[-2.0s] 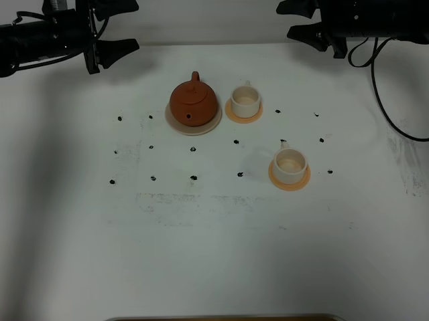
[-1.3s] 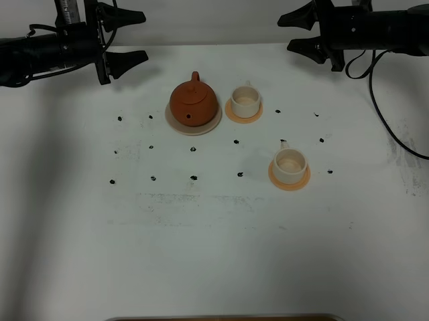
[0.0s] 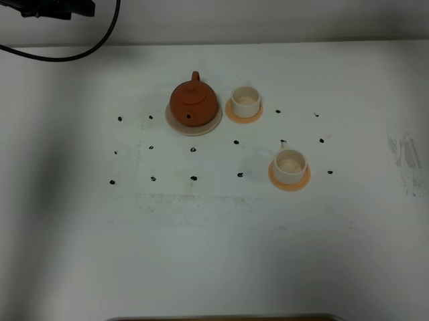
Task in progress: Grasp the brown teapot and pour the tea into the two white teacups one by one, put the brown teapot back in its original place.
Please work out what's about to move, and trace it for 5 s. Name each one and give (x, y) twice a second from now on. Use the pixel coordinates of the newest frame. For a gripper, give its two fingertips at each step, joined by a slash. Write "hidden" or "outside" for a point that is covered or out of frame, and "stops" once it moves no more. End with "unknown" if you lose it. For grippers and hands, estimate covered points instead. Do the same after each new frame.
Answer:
left gripper: (94, 12)/(70, 16) (60, 27)/(36, 36) (28, 27)/(7, 38) (35, 36)/(12, 49) (83, 70)/(58, 81) (101, 78)/(76, 87) (109, 71)/(86, 80) (115, 64)/(93, 73) (122, 60)/(107, 65) (133, 63)/(134, 51) (138, 77)/(148, 60)

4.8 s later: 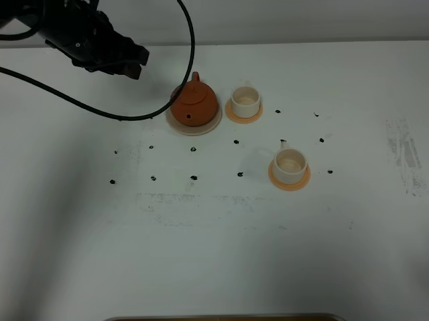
left gripper: (138, 76)/(147, 59) (137, 78)/(149, 63) (171, 66)/(183, 56) (192, 52)/(205, 43) (205, 57)/(220, 48) (203, 70)/(220, 61) (195, 74)/(213, 66) (195, 76)/(218, 66) (190, 82)/(217, 73) (187, 83)/(214, 74) (180, 82)/(208, 74)

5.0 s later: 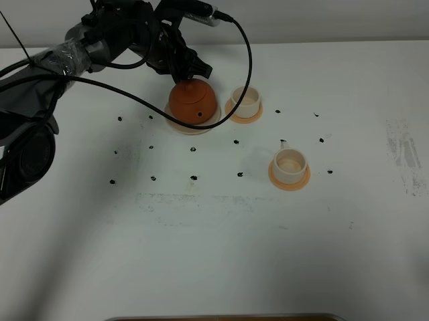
brown teapot: (192, 100) (191, 100) (190, 100) (189, 99) (188, 98) (188, 98) (188, 98) (188, 98) (186, 98) stops
left gripper: (180, 82)/(208, 74) (175, 83)/(204, 75) (172, 83)/(201, 76) (168, 82)/(197, 77) (166, 81)/(197, 75) (164, 76)/(195, 68) (161, 76)/(191, 68) (157, 80)/(187, 72) (156, 82)/(185, 76) (154, 84)/(183, 80) (153, 84)/(181, 80)

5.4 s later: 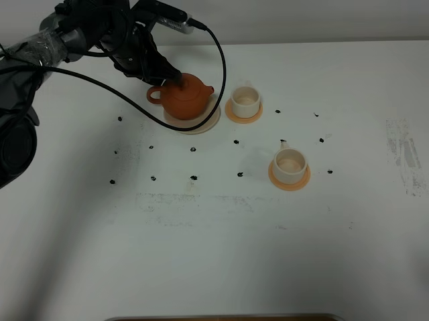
left gripper: (151, 84)/(179, 80) (149, 83)/(172, 76) (145, 76)/(165, 71) (141, 79)/(157, 71) (137, 82)/(148, 70) (135, 98)/(147, 84) (136, 108)/(150, 90) (138, 118)/(153, 96) (142, 118)/(156, 97) (146, 118)/(159, 97) (150, 117)/(161, 98)

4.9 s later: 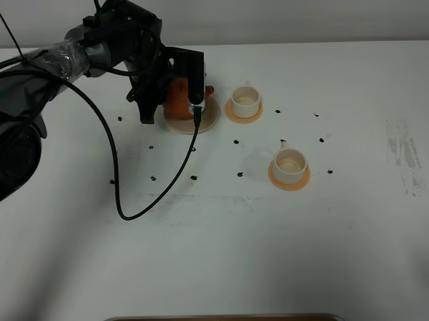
brown teapot: (183, 96) (183, 96) (184, 98) (197, 85) (217, 83) (238, 95) (238, 107) (240, 119) (255, 128) (259, 128) (261, 127)
left gripper: (149, 119)/(162, 98) (153, 110)/(160, 98) (156, 103)/(160, 98) (166, 93)/(170, 88) (184, 89)/(187, 83) (204, 97)/(206, 92) (204, 106)/(206, 101) (206, 115)/(208, 110) (223, 121)/(225, 115) (228, 118)/(230, 113) (231, 114)/(234, 109)

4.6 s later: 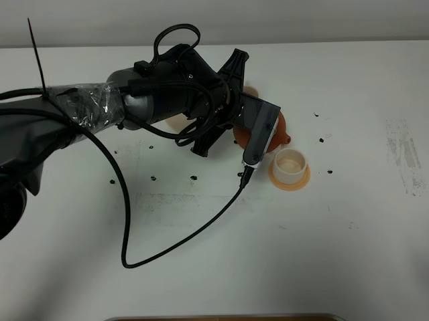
brown teapot: (259, 128) (261, 127) (263, 126) (265, 125) (267, 124) (266, 123) (267, 123) (268, 122) stops
left gripper: (228, 118)/(230, 112) (232, 114)/(234, 109) (235, 110)/(238, 106) (239, 107)/(243, 103) (242, 104)/(246, 100) (243, 104)/(247, 100) (244, 103)/(248, 99) (246, 102)/(250, 98) (249, 101)/(253, 97) stops

